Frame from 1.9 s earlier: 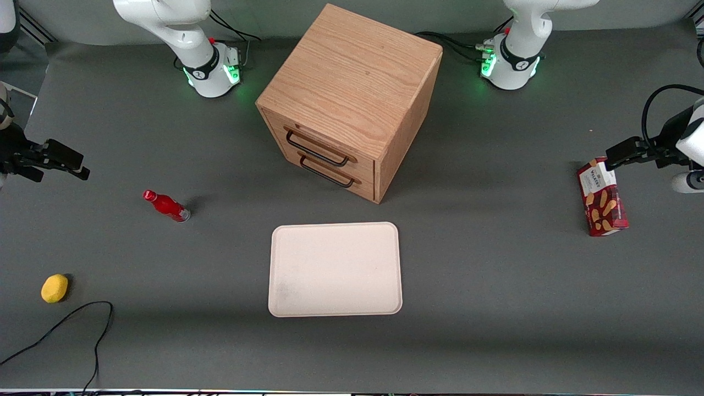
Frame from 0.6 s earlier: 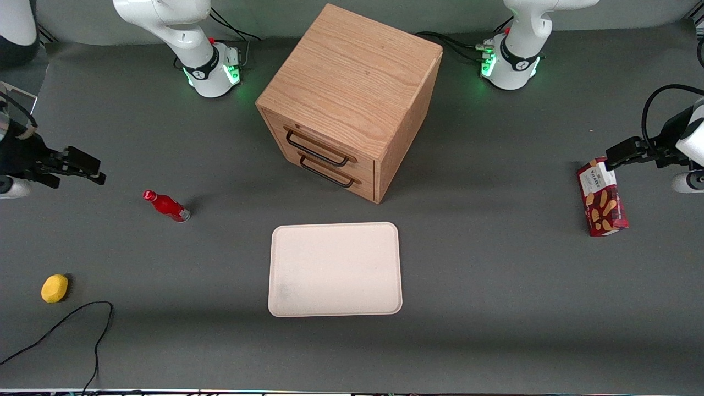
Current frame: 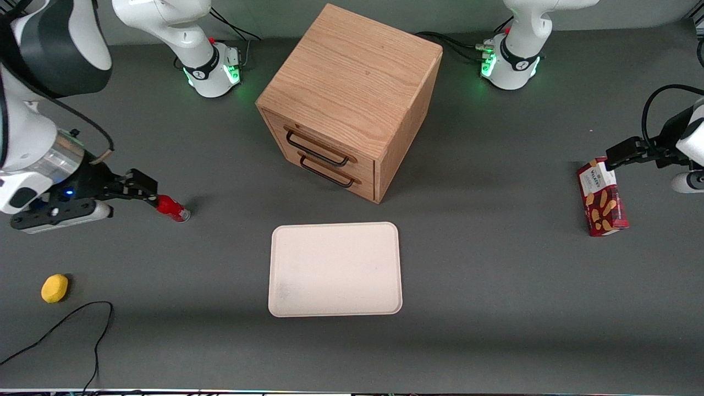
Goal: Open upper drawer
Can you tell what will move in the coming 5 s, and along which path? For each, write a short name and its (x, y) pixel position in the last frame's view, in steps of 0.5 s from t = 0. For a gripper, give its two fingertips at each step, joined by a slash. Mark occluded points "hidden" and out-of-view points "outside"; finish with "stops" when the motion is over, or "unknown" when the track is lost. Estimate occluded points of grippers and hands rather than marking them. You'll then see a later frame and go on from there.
gripper: (116, 213)/(158, 204) (179, 200)/(222, 182) (245, 174)/(282, 150) (264, 173)/(292, 143) (282, 163)/(305, 132) (283, 164)/(305, 131) (284, 164)/(304, 130) (285, 166)/(303, 133) (289, 171)/(307, 139) (294, 173)/(312, 142) (295, 176)/(313, 145)

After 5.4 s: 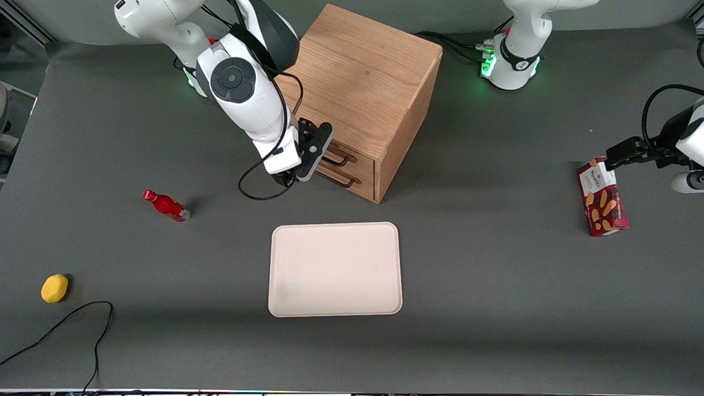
upper wooden drawer with black handle: (340, 109) (340, 109) (340, 109) (340, 109) (340, 109) (338, 113) (333, 122) (330, 128) (326, 133) (323, 139) (320, 144)
gripper: (296, 179)/(313, 148) (296, 181)/(313, 150) (298, 183)/(314, 153) (300, 186)/(316, 157) (300, 186)/(315, 157) (295, 193)/(311, 163) (290, 201)/(307, 172) (284, 212)/(301, 182) (280, 214)/(298, 183) (274, 221)/(291, 190) (273, 226)/(290, 194)

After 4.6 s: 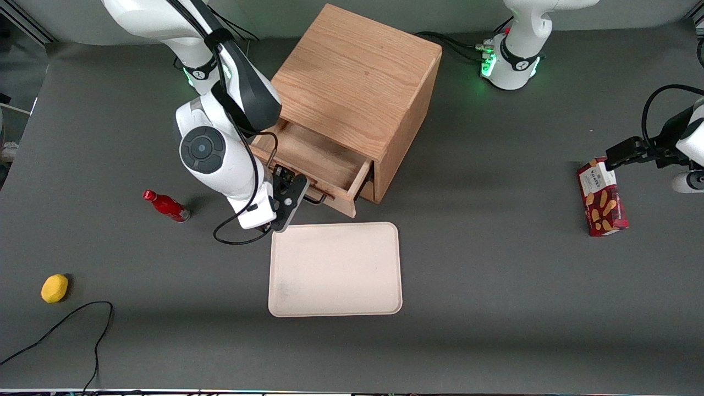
upper wooden drawer with black handle: (322, 140) (320, 145) (317, 150) (313, 156) (310, 161) (306, 167) (302, 173) (299, 179) (296, 183) (294, 187) (294, 188)
gripper: (274, 222)/(291, 190) (272, 227)/(289, 196) (269, 233)/(286, 202) (263, 240)/(281, 208) (258, 245)/(277, 214) (252, 252)/(272, 220) (247, 256)/(267, 225) (241, 263)/(263, 232) (240, 268)/(262, 237) (235, 274)/(257, 243) (234, 273)/(257, 243)

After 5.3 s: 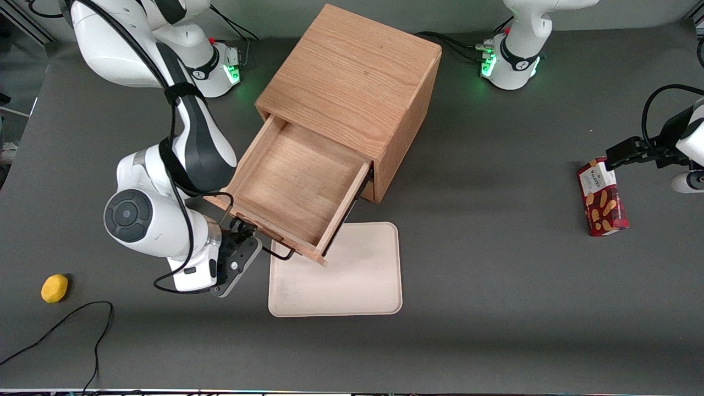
gripper: (229, 272)/(252, 241) (211, 262)/(239, 230) (175, 249)/(209, 216) (135, 211)/(176, 185) (88, 180)/(134, 163) (41, 165)/(86, 160) (43, 164)/(83, 170) (36, 175)/(77, 178) (28, 177)/(71, 178) (34, 177)/(77, 177) (35, 173)/(78, 172)

